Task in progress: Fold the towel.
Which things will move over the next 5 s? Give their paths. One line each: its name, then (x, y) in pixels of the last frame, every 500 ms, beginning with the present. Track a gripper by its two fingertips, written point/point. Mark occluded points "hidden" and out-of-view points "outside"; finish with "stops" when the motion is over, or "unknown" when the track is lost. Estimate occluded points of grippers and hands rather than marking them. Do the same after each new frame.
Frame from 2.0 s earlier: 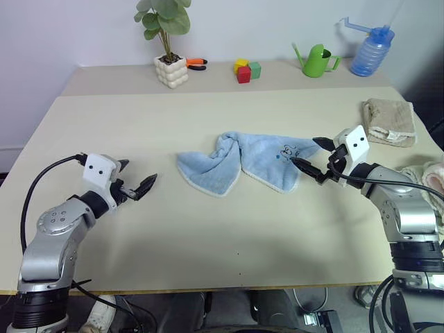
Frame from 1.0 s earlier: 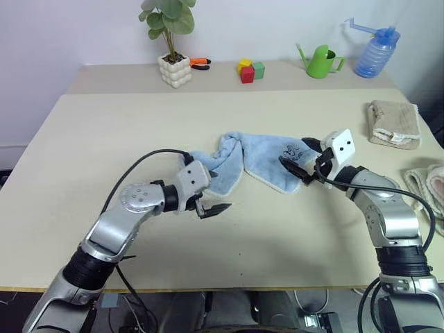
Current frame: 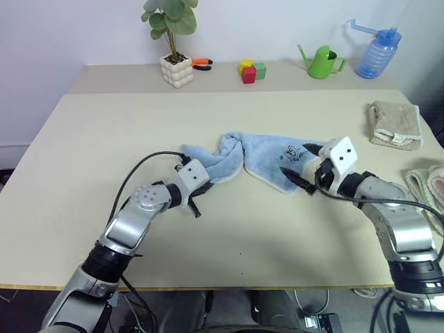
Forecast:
light blue towel: (253, 158) (257, 158) (258, 155) (248, 151) (255, 162) (256, 164) (256, 164) (256, 162) (222, 98) (207, 123) (218, 179)
left gripper: (211, 182)/(214, 184) (197, 167)/(200, 170) (195, 164)/(198, 166) (171, 151)/(174, 153) (168, 152)/(171, 154) (174, 157)/(178, 159) (177, 159)/(180, 161) (176, 160)/(179, 162) (114, 34)/(118, 36) (103, 114)/(107, 117) (109, 190)/(112, 193)
right gripper: (302, 145)/(280, 167) (296, 165)/(280, 193) (298, 181)/(297, 184) (303, 162)/(302, 165) (277, 198)/(277, 205) (280, 191)/(274, 210) (279, 189)/(270, 205) (278, 196)/(276, 199) (322, 75)/(320, 79) (317, 130)/(316, 133) (322, 199)/(320, 204)

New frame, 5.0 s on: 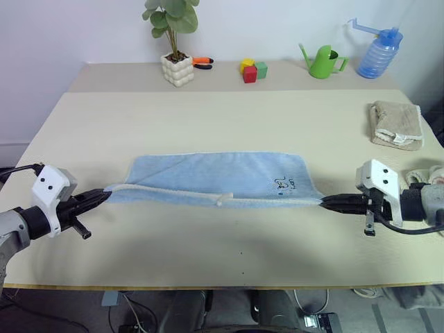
light blue towel: (218, 179) (216, 173) (216, 172) (216, 171) (217, 171) (219, 171) (222, 169) (249, 168) (229, 174) stops
left gripper: (109, 190)/(112, 193) (121, 167)/(124, 169) (122, 167)/(128, 171) (108, 159)/(132, 170) (121, 152)/(147, 167) (203, 169)/(219, 198) (218, 176)/(233, 207) (218, 176)/(233, 207) (219, 174)/(233, 204) (204, 172)/(221, 199) (173, 169)/(194, 190)
right gripper: (322, 199)/(320, 204) (302, 154)/(300, 159) (295, 147)/(291, 153) (305, 140)/(294, 156) (325, 145)/(305, 160) (296, 179)/(289, 174) (302, 176)/(299, 169) (333, 150)/(331, 146) (263, 173)/(260, 178) (253, 176)/(246, 189) (258, 155)/(256, 158)

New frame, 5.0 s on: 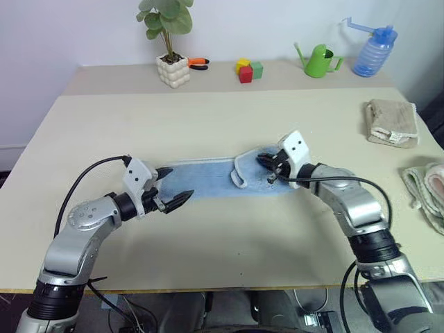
light blue towel: (228, 175) (225, 175) (225, 175) (215, 173) (203, 171) (190, 169) (196, 174) (196, 174) (193, 176) stops
left gripper: (173, 169)/(194, 190) (164, 194)/(188, 207) (173, 195)/(187, 185) (174, 175)/(184, 166) (176, 158)/(182, 153) (177, 141)/(180, 139) (210, 192)/(214, 194) (166, 151)/(169, 152) (183, 173)/(186, 175) (175, 176)/(178, 178) (163, 179)/(166, 181)
right gripper: (258, 155)/(256, 158) (251, 158)/(245, 165) (250, 147)/(237, 176) (250, 149)/(236, 179) (250, 153)/(236, 183) (250, 157)/(236, 187) (256, 154)/(241, 183) (247, 146)/(245, 150) (209, 176)/(207, 178) (207, 177)/(205, 178) (205, 180)/(202, 179)

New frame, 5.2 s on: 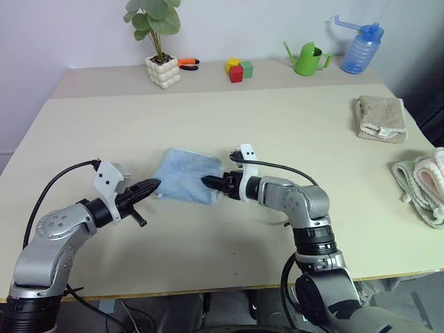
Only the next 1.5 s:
light blue towel: (189, 176) (249, 169) (324, 159) (354, 156)
left gripper: (158, 180)/(161, 182) (172, 175)/(175, 177) (190, 170)/(193, 172) (198, 169)/(201, 171)
right gripper: (204, 182)/(201, 179) (261, 176)/(260, 172) (333, 169)/(333, 163) (364, 171)/(364, 156)

